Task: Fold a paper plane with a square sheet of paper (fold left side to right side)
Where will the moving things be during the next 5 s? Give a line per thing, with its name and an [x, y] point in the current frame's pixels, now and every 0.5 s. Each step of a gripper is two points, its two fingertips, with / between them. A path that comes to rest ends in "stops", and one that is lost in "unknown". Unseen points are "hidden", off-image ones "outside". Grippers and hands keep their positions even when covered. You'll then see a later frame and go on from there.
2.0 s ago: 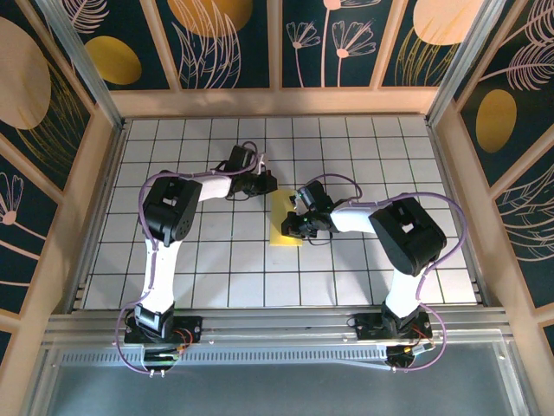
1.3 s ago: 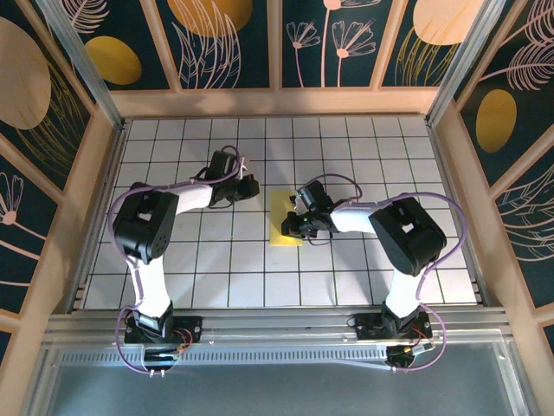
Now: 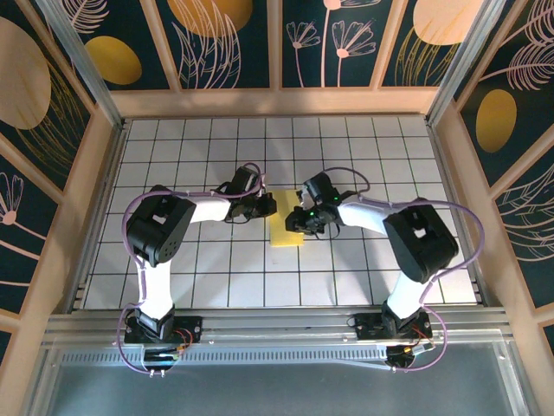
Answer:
robot's left gripper: [274, 209]/[274, 209] [274, 209]/[274, 209] [275, 209]/[275, 209] [275, 209]/[275, 209] [275, 209]/[275, 209] [275, 209]/[275, 209] [275, 206]/[275, 206] [273, 224]/[273, 224] stops
robot's right gripper: [287, 229]/[292, 231] [300, 242]/[308, 245] [298, 243]/[306, 246] [297, 242]/[305, 246] [293, 238]/[301, 241] [296, 240]/[304, 244] [300, 238]/[310, 241] [301, 237]/[310, 241] [300, 238]/[310, 241] [298, 238]/[308, 242] [296, 240]/[306, 244]

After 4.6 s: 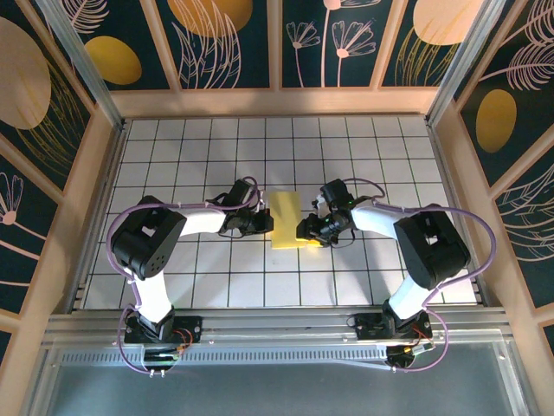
robot's left gripper: [272, 228]/[272, 228] [272, 228]/[272, 228] [272, 228]/[272, 228] [272, 228]/[272, 228] [272, 228]/[272, 228] [272, 228]/[272, 228] [270, 226]/[273, 226] [269, 216]/[281, 219] [285, 235]/[300, 247] [287, 233]/[301, 246] [294, 237]/[294, 237]
robot's right gripper: [297, 239]/[307, 243] [296, 240]/[305, 244] [292, 240]/[302, 244] [292, 238]/[301, 242] [289, 225]/[298, 229] [290, 213]/[298, 218] [295, 214]/[297, 215] [296, 214]/[296, 214] [297, 213]/[297, 213] stops

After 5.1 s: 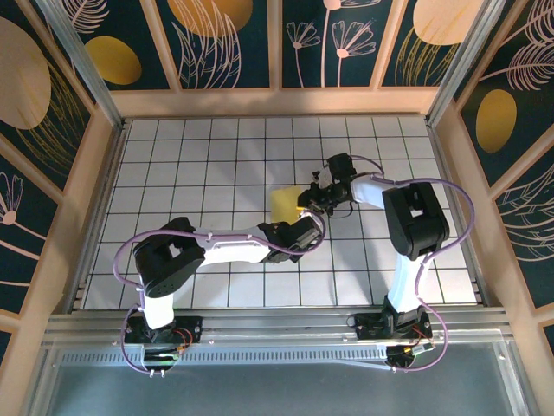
robot's left gripper: [294, 237]/[294, 237] [296, 226]/[296, 226] [298, 229]/[298, 229] [295, 229]/[295, 229] [287, 229]/[287, 229] [284, 226]/[284, 226] stops
robot's right gripper: [297, 207]/[299, 209] [318, 199]/[323, 202] [306, 232]/[306, 232] [305, 241]/[305, 241] [304, 242]/[304, 242] [304, 242]/[304, 242] [304, 242]/[304, 242] [304, 242]/[304, 242] [304, 242]/[304, 242] [304, 242]/[304, 242] [300, 233]/[300, 233]

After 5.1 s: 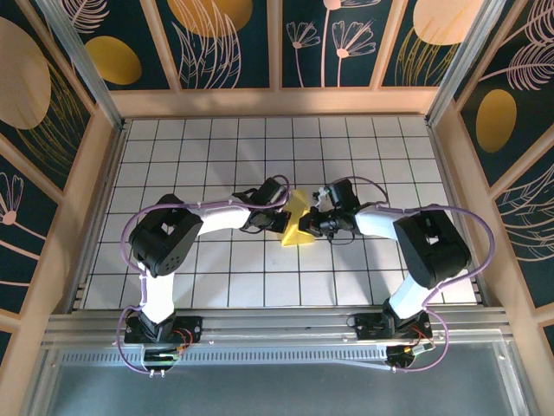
robot's left gripper: [283, 224]/[283, 224] [283, 224]/[283, 224] [283, 224]/[283, 224] [282, 224]/[283, 224] [282, 224]/[283, 224] [281, 223]/[284, 224] [280, 207]/[287, 208] [288, 231]/[291, 231] [290, 234]/[293, 234] [287, 241]/[289, 241] [287, 241]/[288, 241]

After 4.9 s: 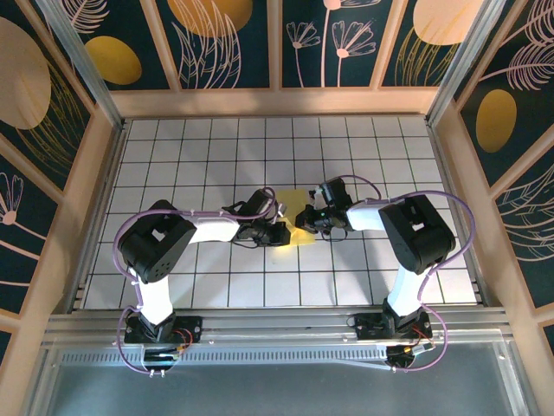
robot's left gripper: [287, 241]/[289, 241] [287, 241]/[287, 241] [287, 241]/[287, 241] [287, 241]/[287, 241] [287, 241]/[287, 241] [287, 241]/[287, 241] [287, 239]/[287, 239] [288, 238]/[288, 238] [288, 238]/[288, 238] [288, 238]/[288, 238] [292, 231]/[292, 231]
robot's right gripper: [295, 226]/[295, 226] [293, 228]/[294, 228] [290, 230]/[290, 230] [290, 232]/[290, 232] [292, 230]/[292, 230] [301, 224]/[301, 224] [306, 217]/[306, 217] [311, 211]/[311, 211] [317, 202]/[317, 202] [301, 219]/[301, 219] [302, 220]/[302, 221]

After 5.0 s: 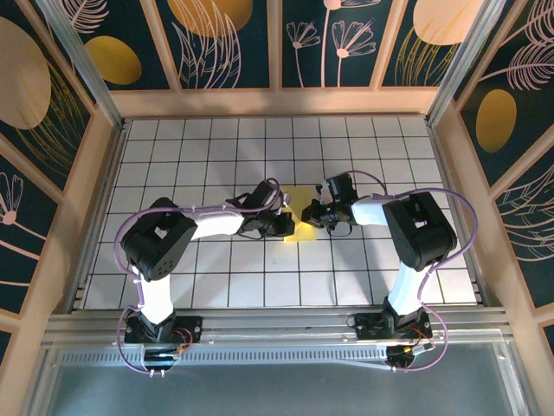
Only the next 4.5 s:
robot's left gripper: [292, 231]/[292, 231] [295, 230]/[295, 230] [293, 232]/[293, 232] [289, 236]/[289, 236] [285, 240]/[285, 240] [282, 244]/[282, 244] [266, 227]/[271, 227] [275, 217]/[282, 215] [282, 213]/[283, 212] [277, 211]/[277, 211]
robot's right gripper: [302, 220]/[302, 220] [302, 221]/[302, 221] [302, 220]/[302, 220] [302, 220]/[302, 220] [302, 220]/[302, 220] [301, 220]/[302, 220] [298, 201]/[307, 205] [305, 203]/[320, 210] [308, 203]/[321, 209] [300, 215]/[309, 220]

